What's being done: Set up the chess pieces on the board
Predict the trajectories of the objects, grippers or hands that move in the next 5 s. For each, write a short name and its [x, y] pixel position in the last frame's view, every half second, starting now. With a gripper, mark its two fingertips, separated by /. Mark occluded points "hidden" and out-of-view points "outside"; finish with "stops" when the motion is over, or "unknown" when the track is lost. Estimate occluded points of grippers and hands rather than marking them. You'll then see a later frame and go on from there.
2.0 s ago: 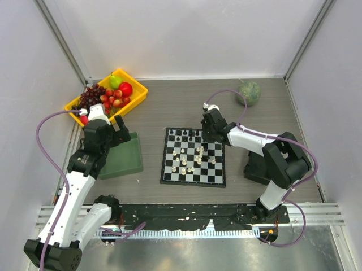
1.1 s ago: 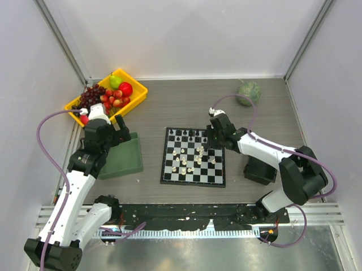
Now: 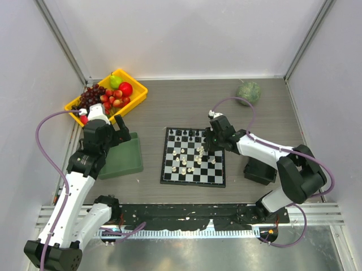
robot's right gripper: [206, 148]/[210, 147] [206, 150]/[209, 149] [209, 142]/[211, 142] [210, 140]/[212, 140] stops

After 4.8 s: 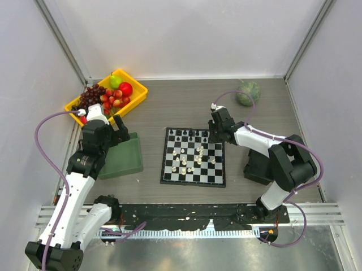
black pawn: [208, 158] [208, 158] [208, 158] [211, 153] [214, 149] [218, 145] hidden hidden hidden hidden hidden
robot's right gripper: [210, 140]/[213, 139] [209, 136]/[216, 136] [207, 150]/[214, 148] [206, 157]/[211, 156] [208, 156]/[210, 155] [216, 143]/[218, 143] [217, 141]/[219, 141] stops

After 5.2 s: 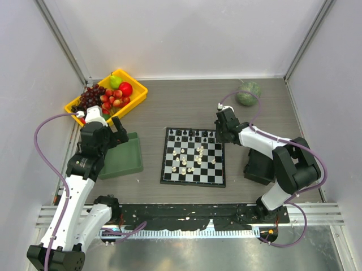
robot's left gripper: [104, 136]/[124, 130] [104, 136]/[124, 130] [104, 135]/[124, 128] [99, 130]/[120, 123] [98, 141]/[119, 132] [97, 140]/[117, 132] [93, 141]/[114, 132] [92, 141]/[113, 132] stops
robot's right gripper: [218, 139]/[220, 139] [217, 137]/[222, 136] [212, 122]/[230, 122] [208, 138]/[224, 138] [195, 158]/[207, 154] [174, 149]/[182, 145] [171, 151]/[177, 148] [171, 152]/[176, 149] [172, 152]/[175, 150] [172, 153]/[174, 152] [167, 168]/[168, 166]

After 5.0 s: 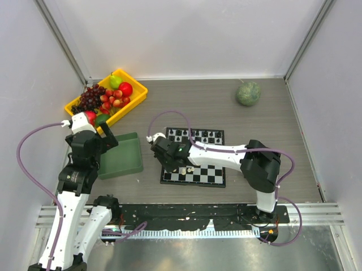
robot's right gripper: [167, 168]/[168, 167] [165, 173]/[166, 172] [166, 174]/[167, 172] [165, 174]/[167, 172] [165, 174]/[167, 172] [165, 174]/[167, 173] [164, 175]/[170, 170] [167, 166]/[173, 161] [169, 169]/[175, 165] [171, 170]/[175, 167] [174, 171]/[176, 169]

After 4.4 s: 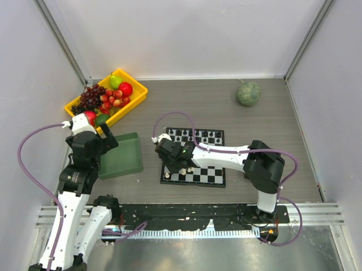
robot's right gripper: [171, 170]/[175, 167] [174, 171]/[176, 169] [174, 174]/[176, 173] [174, 177]/[176, 175] [174, 178]/[176, 176] [174, 178]/[177, 176] [174, 177]/[176, 175] [173, 173]/[177, 169] [178, 156]/[183, 153] [173, 158]/[177, 155] [175, 158]/[178, 156]

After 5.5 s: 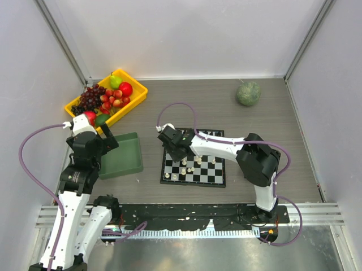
robot's right gripper: [176, 159]/[178, 157] [173, 163]/[174, 162] [169, 167]/[171, 166] [166, 167]/[168, 166] [166, 168]/[167, 167] [166, 169]/[168, 167] [165, 169]/[170, 165] [169, 155]/[177, 150] [181, 148]/[187, 145] [181, 150]/[185, 148] [181, 150]/[185, 149]

